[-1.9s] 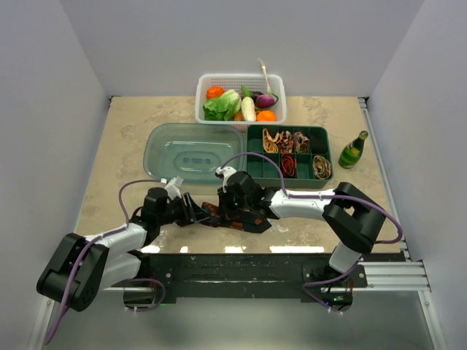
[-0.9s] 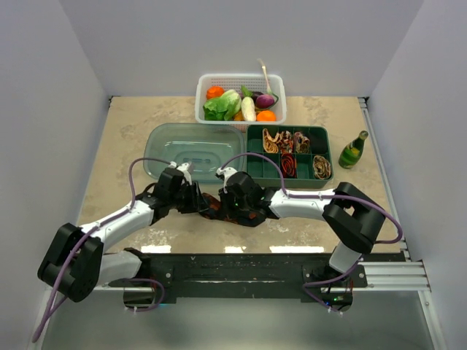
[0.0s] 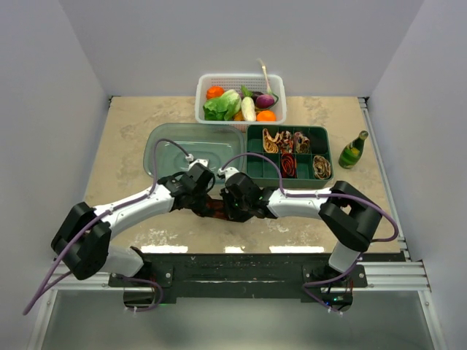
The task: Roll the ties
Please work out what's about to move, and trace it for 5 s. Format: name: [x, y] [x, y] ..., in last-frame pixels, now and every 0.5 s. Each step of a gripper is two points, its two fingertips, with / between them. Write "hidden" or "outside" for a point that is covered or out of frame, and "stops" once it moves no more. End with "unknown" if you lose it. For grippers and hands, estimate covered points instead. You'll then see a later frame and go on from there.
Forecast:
dark tie with orange pattern: [221, 210] [217, 210] [217, 214] [217, 215] [217, 215] [220, 216] [224, 217] [229, 217] stops
robot's left gripper: [194, 203]/[202, 204] [191, 202]/[199, 203] [190, 202]/[198, 203] [189, 204]/[197, 206] [191, 204]/[198, 207] [197, 205]/[204, 208] [204, 207]/[210, 211] [210, 210]/[221, 216] [215, 213]/[230, 221] [219, 212]/[237, 220] [203, 199]/[226, 202]
robot's right gripper: [225, 211]/[225, 211] [229, 214]/[229, 214] [228, 223]/[229, 223] [235, 202]/[236, 202] [248, 204]/[248, 204] [250, 206]/[250, 206] [251, 205]/[251, 205] [252, 206]/[252, 206] [252, 204]/[252, 204] [252, 204]/[252, 204] [242, 202]/[242, 202]

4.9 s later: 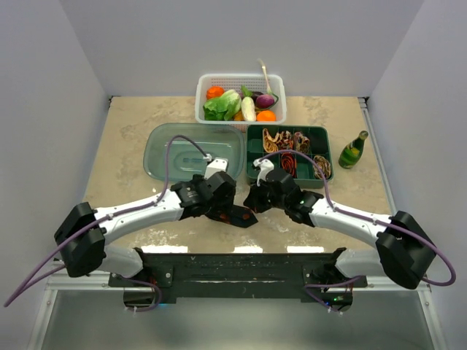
dark tie with orange pattern: [231, 215] [231, 213] [232, 213] [233, 213] [234, 211] [231, 207] [226, 204] [222, 205] [219, 205] [212, 206] [203, 208]
robot's left gripper: [205, 199]/[228, 203] [191, 201]/[212, 199] [199, 208]/[216, 206] [208, 211]/[221, 209] [215, 214]/[223, 213] [212, 208]/[219, 207] [208, 205]/[216, 205] [206, 206]/[214, 206] [203, 206]/[212, 206] [199, 204]/[208, 205] [188, 204]/[196, 207]
robot's right gripper: [244, 203]/[244, 203] [221, 206]/[222, 206] [221, 206]/[221, 206] [226, 207]/[226, 207] [226, 208]/[227, 208] [229, 206]/[229, 206] [236, 207]/[236, 207] [236, 215]/[236, 215] [238, 221]/[238, 220] [244, 202]/[244, 202] [258, 196]/[259, 196]

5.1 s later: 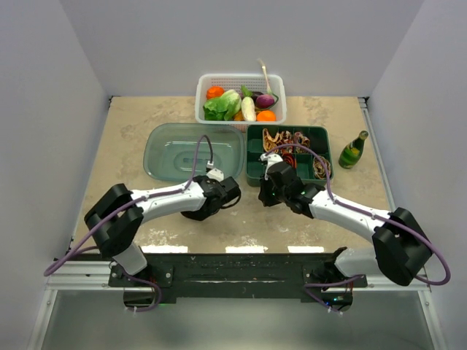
dark tie with orange pattern: [201, 209] [207, 209] [216, 208] [220, 208] [213, 205] stops
robot's left gripper: [183, 204]/[192, 208] [187, 207]/[193, 212] [201, 208]/[209, 214] [209, 207]/[225, 218] [205, 195]/[227, 202] [185, 201]/[206, 199] [190, 204]/[209, 201] [198, 203]/[213, 200] [201, 202]/[214, 199] [203, 203]/[214, 200] [206, 205]/[214, 204]
robot's right gripper: [260, 197]/[260, 197] [264, 196]/[265, 196] [265, 195]/[266, 195] [264, 196]/[265, 196] [246, 194]/[246, 193] [215, 194]/[215, 194] [213, 198]/[213, 198] [215, 195]/[215, 195] [220, 186]/[228, 183] [219, 204]/[228, 200] [216, 208]/[222, 206]

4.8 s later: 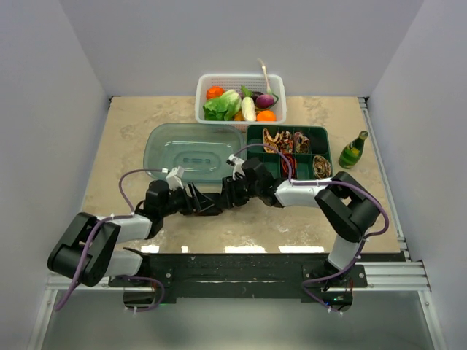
dark tie with orange pattern: [209, 204] [210, 206] [214, 209] [217, 205] [219, 196] [220, 200] [223, 207] [226, 203] [228, 203] [227, 202] [222, 199]
robot's left gripper: [204, 204]/[214, 202] [208, 204]/[216, 204] [213, 209]/[218, 209] [217, 203]/[220, 205] [218, 193]/[220, 196] [220, 198]/[222, 200] [224, 204]/[226, 204] [226, 199]/[228, 199] [228, 197]/[230, 197] [224, 192]/[232, 191] [214, 172]/[224, 173]
robot's right gripper: [216, 206]/[223, 204] [216, 210]/[222, 208] [219, 212]/[223, 210] [225, 189]/[236, 181] [225, 192]/[234, 180] [226, 201]/[233, 190] [226, 209]/[234, 204] [226, 208]/[231, 207] [227, 205]/[228, 206] [227, 205]/[228, 205] [223, 202]/[224, 203]

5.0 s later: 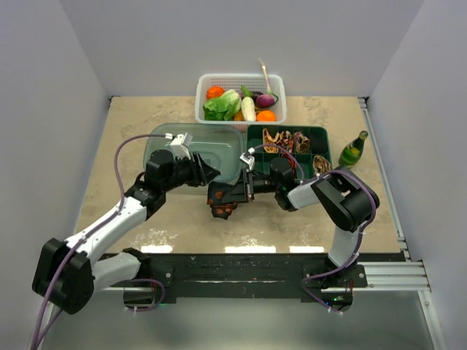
dark tie with orange pattern: [222, 199] [217, 190] [218, 188] [218, 186] [218, 184] [218, 182] [219, 181] [218, 177] [223, 153] [260, 148] [272, 148]
robot's left gripper: [212, 172]/[219, 172] [215, 194]/[215, 194] [222, 220]/[222, 220] [214, 210]/[214, 210] [215, 204]/[215, 204] [221, 198]/[221, 198] [221, 197]/[221, 197] [216, 195]/[217, 195] [197, 180]/[218, 186] [199, 180]/[223, 187] [211, 178]/[235, 186]
robot's right gripper: [222, 200]/[223, 201] [217, 191]/[217, 192] [215, 189]/[216, 190] [216, 187]/[217, 189] [217, 188]/[218, 190] [214, 190]/[216, 193] [215, 191]/[216, 192] [214, 187]/[215, 189] [221, 164]/[224, 163] [255, 158]/[261, 158] [269, 157]/[276, 157]

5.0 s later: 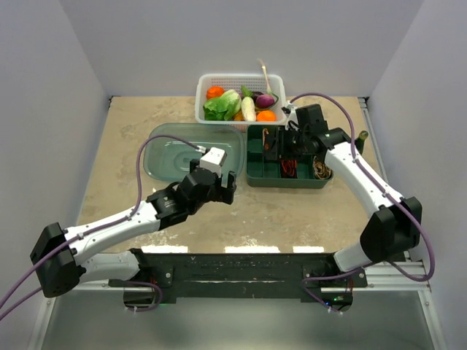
dark tie with orange pattern: [272, 148] [272, 154] [272, 160] [273, 164] [274, 168] stops
robot's left gripper: [211, 178]/[235, 186] [216, 167]/[240, 177] [214, 166]/[239, 176] [213, 164]/[238, 175] [213, 164]/[238, 174] [213, 162]/[238, 173] [212, 162]/[237, 173] [209, 162]/[235, 172] [209, 162]/[235, 172] [208, 158]/[234, 168] [201, 156]/[227, 164]
robot's right gripper: [269, 157]/[276, 157] [269, 165]/[277, 165] [269, 168]/[276, 168] [269, 172]/[276, 172] [269, 175]/[276, 175] [266, 173]/[282, 172] [267, 162]/[284, 161] [273, 165]/[277, 165] [272, 163]/[278, 162] [272, 120]/[298, 117] [291, 128]/[318, 121]

